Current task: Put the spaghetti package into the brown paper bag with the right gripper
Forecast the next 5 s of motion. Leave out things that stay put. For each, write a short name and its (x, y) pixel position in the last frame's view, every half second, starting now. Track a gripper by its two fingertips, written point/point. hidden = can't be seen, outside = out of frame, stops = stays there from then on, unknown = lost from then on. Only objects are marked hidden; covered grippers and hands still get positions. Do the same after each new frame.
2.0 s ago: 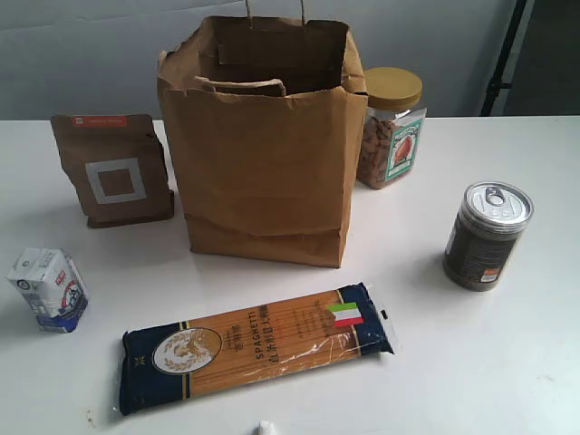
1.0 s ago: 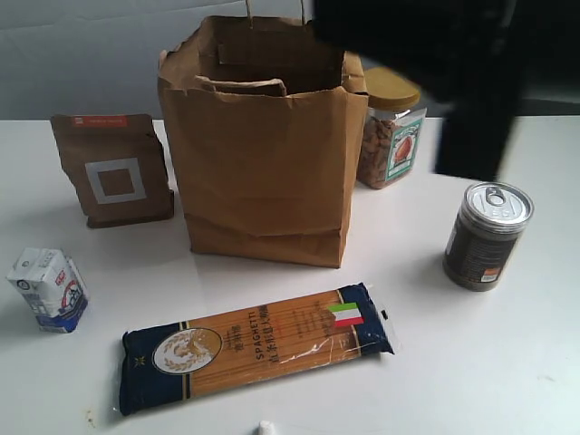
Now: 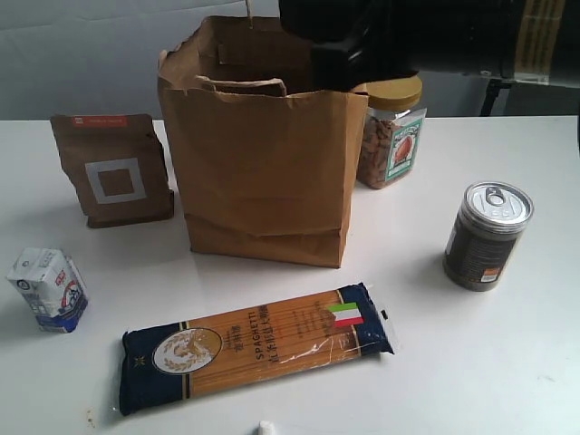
spaghetti package: (256, 347) (256, 347) (256, 347) (256, 347) (256, 347) (209, 277) (108, 127) (100, 18) (285, 18) (335, 63) (313, 86)
brown paper bag with handles: (263, 141) (263, 141) (263, 141) (263, 141) (263, 141) (263, 141) (263, 141) (263, 141) (263, 141) (278, 137) (295, 141)
robot's right gripper: (281, 5)/(281, 5) (269, 187)/(269, 187) (283, 372)/(277, 277) (236, 388)/(232, 306) (243, 387)/(234, 316) (249, 390)/(245, 346) outside outside outside (297, 11)/outside (288, 50)/(334, 26)

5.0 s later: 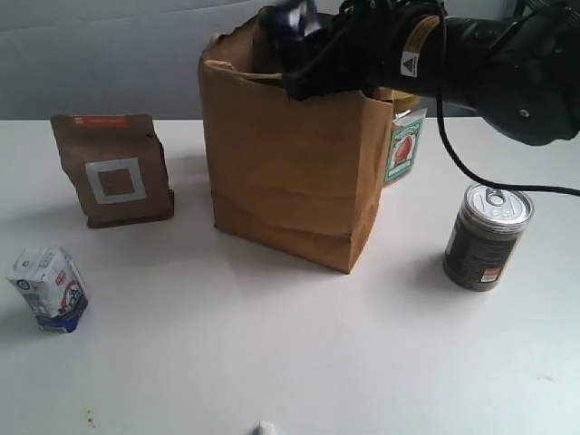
brown paper bag with handles: (295, 141) (278, 150) stops
robot's right gripper: (288, 50)/(334, 26) outside (468, 18)/(468, 18) (578, 242)/(578, 242) outside outside outside outside outside outside outside

